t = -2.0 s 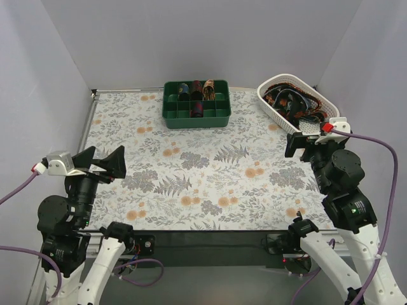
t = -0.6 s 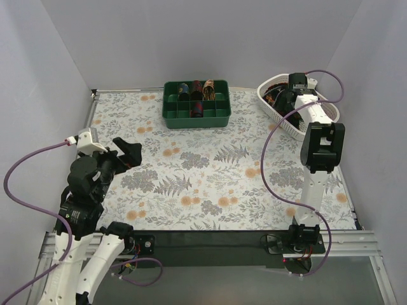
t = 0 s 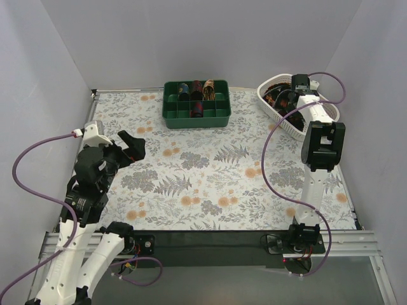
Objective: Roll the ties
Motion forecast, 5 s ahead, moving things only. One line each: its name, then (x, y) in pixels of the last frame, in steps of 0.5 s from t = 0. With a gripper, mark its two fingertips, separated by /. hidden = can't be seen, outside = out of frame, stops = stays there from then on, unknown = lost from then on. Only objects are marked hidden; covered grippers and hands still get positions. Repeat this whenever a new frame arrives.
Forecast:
dark tie with orange flowers: (290, 104) (288, 102) (256, 119) (196, 135) (182, 158) (193, 168) (198, 167) (199, 160) (200, 152) (202, 143) (195, 157)
robot's left gripper: (120, 146)/(143, 138) (118, 149)/(142, 143) (117, 155)/(140, 151) (116, 155)/(138, 153) (121, 155)/(142, 148) (138, 178)/(156, 165) (134, 175)/(149, 163) (136, 177)/(147, 169) (142, 174)/(144, 173) (141, 126)/(143, 125) (133, 155)/(135, 154)
robot's right gripper: (295, 116)/(296, 116) (301, 91)/(302, 91) (261, 87)/(262, 86) (182, 99)/(183, 97) (220, 145)/(220, 144) (227, 154)/(227, 153) (226, 157)/(227, 157) (226, 159)/(226, 158) (229, 158)/(229, 157) (255, 116)/(256, 115) (230, 147)/(231, 140)

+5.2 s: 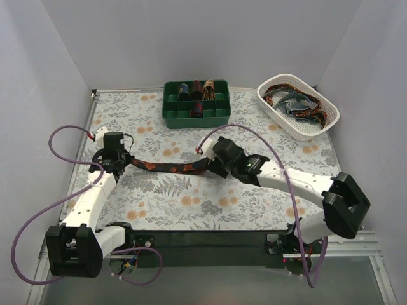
dark tie with orange flowers: (189, 168) (207, 168) (208, 161) (210, 156) (210, 156) stops
robot's left gripper: (124, 159)/(126, 157) (123, 164)/(125, 163) (125, 164)/(127, 162) (138, 166)/(140, 164) (130, 181)/(138, 173) (120, 183)/(129, 173) (129, 159)/(147, 153) (152, 161)/(168, 170) (159, 166)/(169, 174) (163, 168)/(168, 172) (165, 163)/(174, 169)
robot's right gripper: (220, 164)/(229, 150) (246, 166)/(257, 167) (251, 158)/(260, 163) (254, 136)/(265, 140) (229, 139)/(242, 138) (223, 153)/(235, 151) (207, 165)/(216, 161) (210, 174)/(222, 166) (212, 175)/(224, 166) (214, 175)/(226, 166) (219, 153)/(233, 148)

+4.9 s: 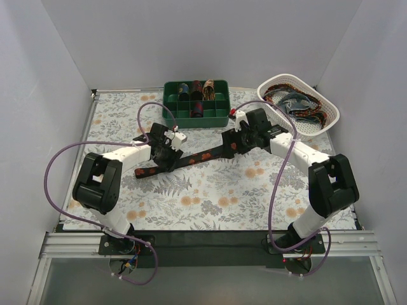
robot's left gripper: (166, 164)/(173, 170) (156, 150)/(162, 150) (143, 169)/(144, 168) (137, 169)/(139, 168) (131, 175)/(133, 174) (131, 175)/(132, 173) (123, 171)/(130, 164) (131, 177)/(136, 172) (133, 178)/(138, 174) stops
robot's right gripper: (221, 156)/(234, 150) (214, 152)/(224, 150) (212, 148)/(219, 147) (215, 146)/(223, 147) (220, 145)/(227, 147) (222, 144)/(229, 147) (224, 142)/(231, 143) (208, 140)/(216, 139) (178, 150)/(185, 147) (153, 169)/(156, 167) (151, 169)/(153, 168)

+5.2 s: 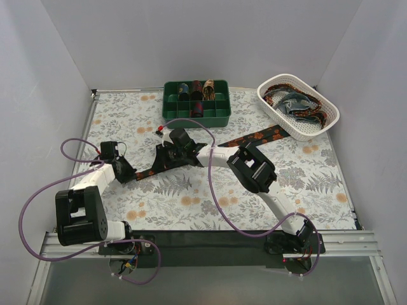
robot's left gripper: (135, 177)/(136, 176) (134, 177)/(136, 176) (134, 176)/(135, 174) (144, 162)/(145, 160) (162, 160)/(164, 158) (164, 160)/(166, 159) (164, 158)/(166, 157) (168, 162)/(170, 159) stops
robot's right gripper: (151, 169)/(153, 168) (155, 169)/(156, 168) (157, 169)/(158, 168) (157, 168)/(158, 168) (159, 166)/(160, 166) (162, 164)/(165, 163) (169, 153)/(173, 152) (172, 158)/(178, 157) (173, 158)/(179, 158) (174, 161)/(178, 161) (174, 166)/(177, 166)

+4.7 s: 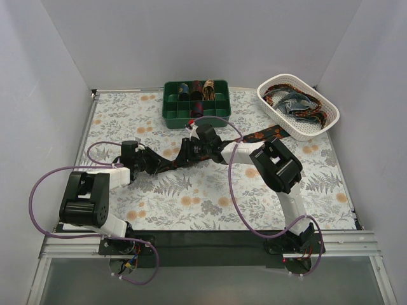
robot's left gripper: (169, 164)/(171, 161) (169, 164)/(171, 161) (162, 158)/(168, 150) (157, 165)/(165, 157) (160, 169)/(167, 163) (162, 168)/(169, 162) (162, 168)/(169, 162) (164, 168)/(166, 166) (164, 171)/(166, 170) (162, 175)/(165, 174) (158, 177)/(160, 175)
robot's right gripper: (174, 163)/(178, 163) (174, 164)/(175, 164) (175, 162)/(175, 162) (178, 162)/(179, 162) (178, 162)/(179, 162) (176, 163)/(177, 163) (174, 164)/(174, 164) (173, 165)/(174, 164) (199, 144)/(208, 142) (244, 136)/(254, 136) (258, 139)/(268, 141)

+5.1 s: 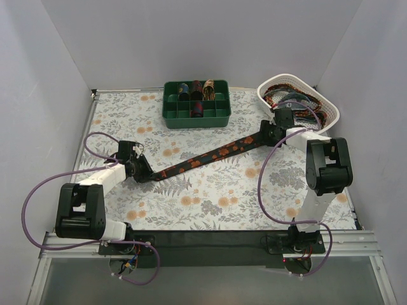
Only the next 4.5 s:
robot's right gripper: (257, 143)/(267, 145) (253, 142)/(263, 143) (261, 146)/(271, 149) (258, 144)/(268, 147) (251, 140)/(260, 143) (263, 148)/(273, 152) (211, 146)/(219, 146) (166, 169)/(169, 168) (158, 169)/(160, 168) (156, 176)/(157, 175)

